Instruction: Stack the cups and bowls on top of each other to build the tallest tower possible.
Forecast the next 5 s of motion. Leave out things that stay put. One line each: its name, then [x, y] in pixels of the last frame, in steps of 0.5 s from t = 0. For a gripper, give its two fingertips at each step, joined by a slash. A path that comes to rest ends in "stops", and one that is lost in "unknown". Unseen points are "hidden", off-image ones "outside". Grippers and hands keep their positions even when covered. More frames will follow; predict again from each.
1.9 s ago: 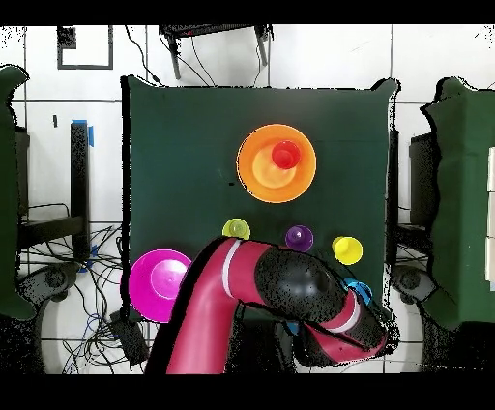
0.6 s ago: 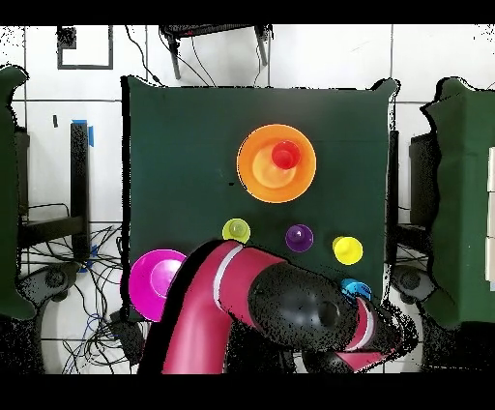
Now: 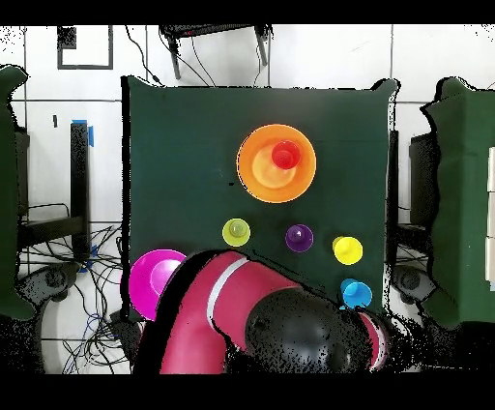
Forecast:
small blue bowl: hidden [307, 314] [326, 312] hidden hidden hidden hidden hidden hidden hidden [300, 319]
gripper: [322, 295]/[336, 293] [325, 299]/[340, 298] [329, 304]/[344, 304] [332, 306]/[347, 307] [325, 302]/[339, 304] [316, 304]/[330, 306] [316, 307]/[330, 308] [320, 310]/[335, 310] [322, 314]/[337, 314] [317, 317]/[332, 318] [314, 318]/[328, 320]

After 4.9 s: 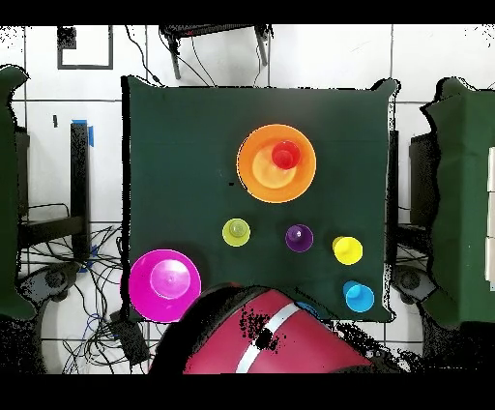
gripper: [314, 318]/[328, 320] [315, 321]/[329, 324] [313, 326]/[328, 329] [308, 322]/[322, 326] [301, 327]/[315, 330] [303, 328]/[317, 331] [309, 330]/[316, 332] [313, 331]/[313, 331] [313, 331]/[313, 331] [312, 328]/[312, 328] [315, 319]/[315, 319]

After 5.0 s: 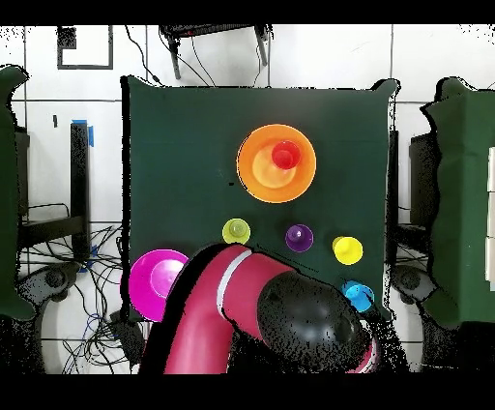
gripper: [316, 318]/[316, 318] [319, 305]/[319, 305] [320, 299]/[320, 299] [324, 298]/[324, 298] [325, 299]/[325, 299] [327, 299]/[327, 299] [326, 298]/[326, 298] [327, 298]/[327, 298] [331, 298]/[331, 298] stops

